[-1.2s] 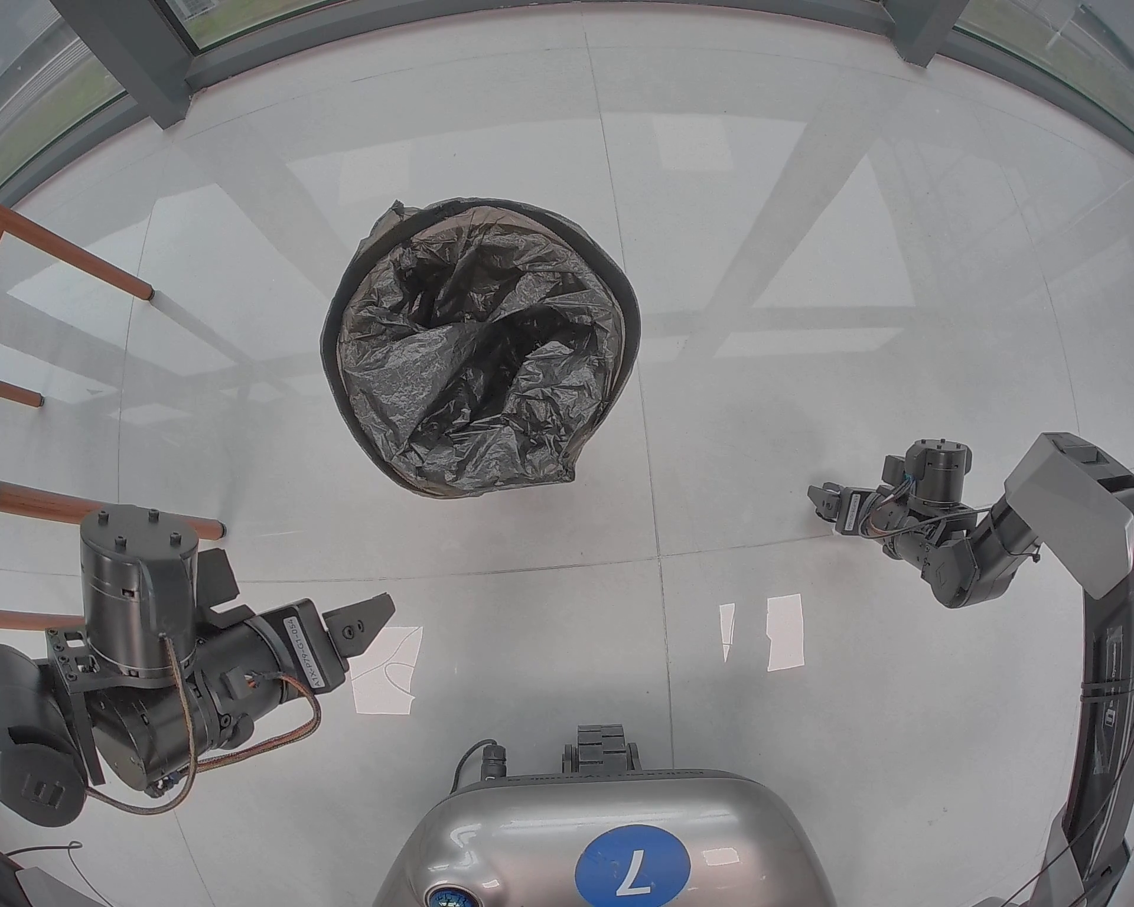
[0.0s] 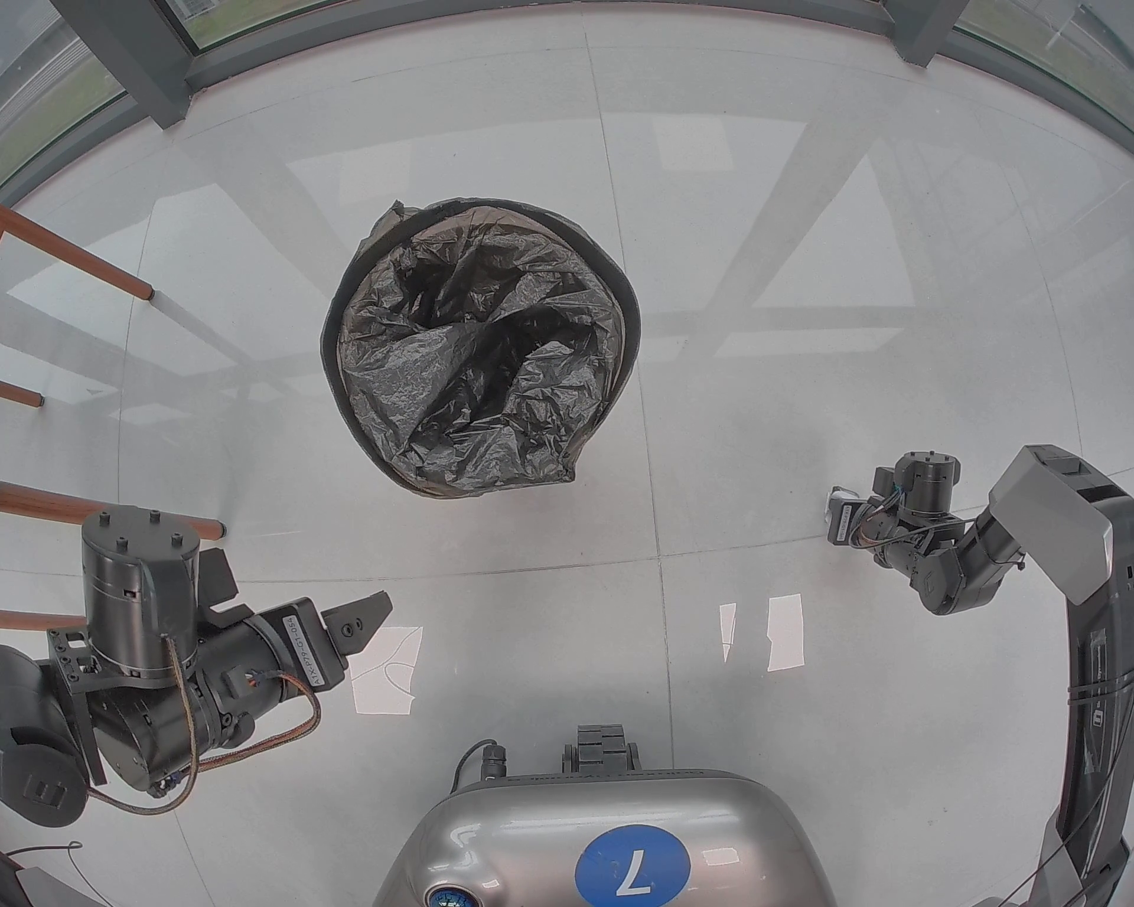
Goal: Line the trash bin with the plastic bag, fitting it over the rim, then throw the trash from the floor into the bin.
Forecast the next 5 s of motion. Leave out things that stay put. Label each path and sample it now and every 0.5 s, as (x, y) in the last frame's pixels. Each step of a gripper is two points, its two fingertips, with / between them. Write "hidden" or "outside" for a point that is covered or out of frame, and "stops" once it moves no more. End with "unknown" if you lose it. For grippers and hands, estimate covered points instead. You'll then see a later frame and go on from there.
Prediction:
crumpled white paper: (843, 514) (844, 475) (797, 408) (735, 349) (621, 332) (549, 345) (566, 354) (582, 363) (589, 378) (582, 403) (576, 423)
robot's left gripper: (290, 635)/(386, 606) (266, 631)/(362, 600) (220, 632)/(314, 612) (208, 601)/(301, 576) (176, 563)/(264, 528) (128, 537)/(208, 493) (135, 541)/(215, 500) (138, 548)/(218, 508) (147, 542)/(225, 503) (144, 547)/(221, 508) (136, 564)/(212, 528)
robot's right gripper: (832, 502)/(837, 502) (840, 467)/(846, 468) (807, 397)/(814, 399) (713, 320)/(722, 322) (589, 303)/(599, 304) (524, 336)/(533, 336) (523, 352)/(532, 352) (544, 353)/(552, 353) (582, 355)/(590, 355) (536, 354)/(624, 358) (609, 415)/(707, 414)

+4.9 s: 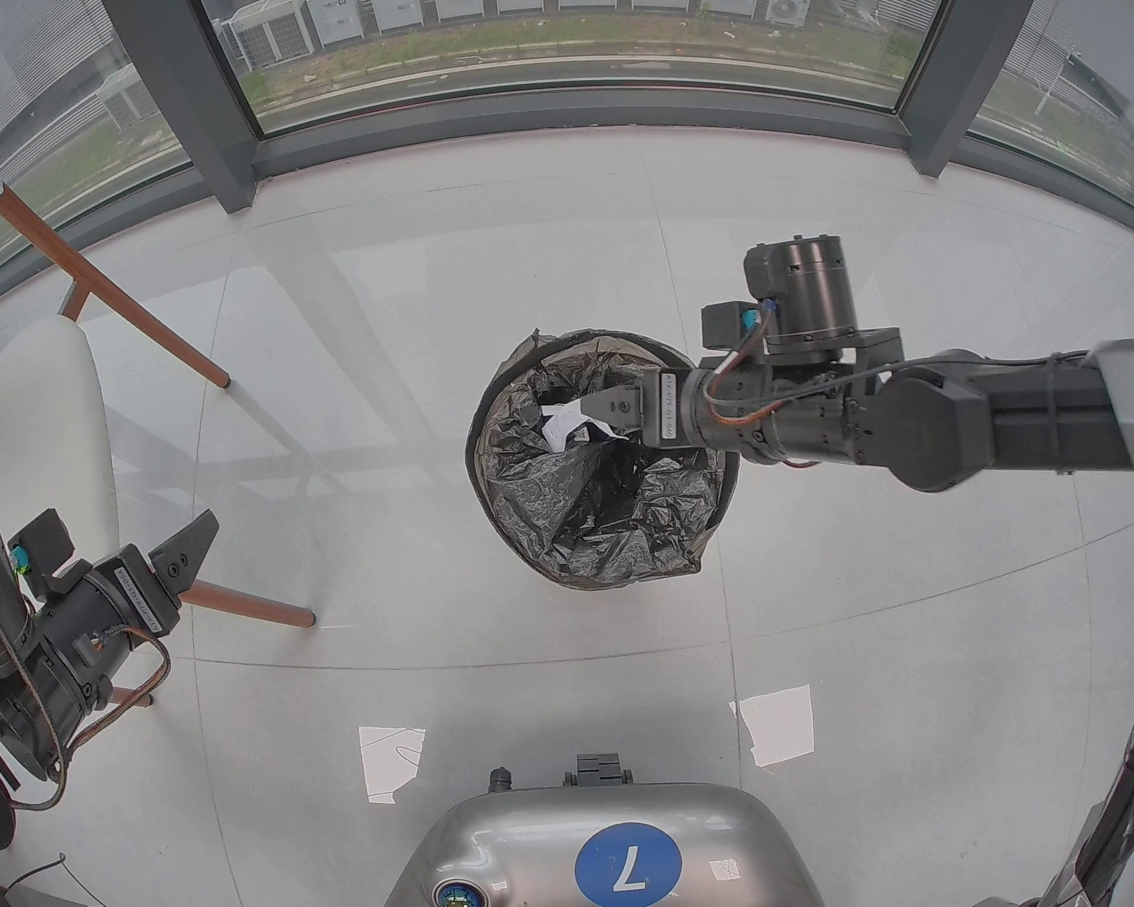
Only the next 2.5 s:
robot's left gripper: (137, 559)/(213, 523) (125, 604)/(210, 596) (94, 644)/(171, 637) (58, 726)/(132, 733) (34, 756)/(115, 783) (12, 760)/(84, 770)
robot's right gripper: (579, 398)/(674, 398) (799, 441)/(892, 453) (1073, 488)/(1129, 520) (1114, 653)/outside (1070, 752)/(1130, 716) (1073, 752)/(1132, 716)

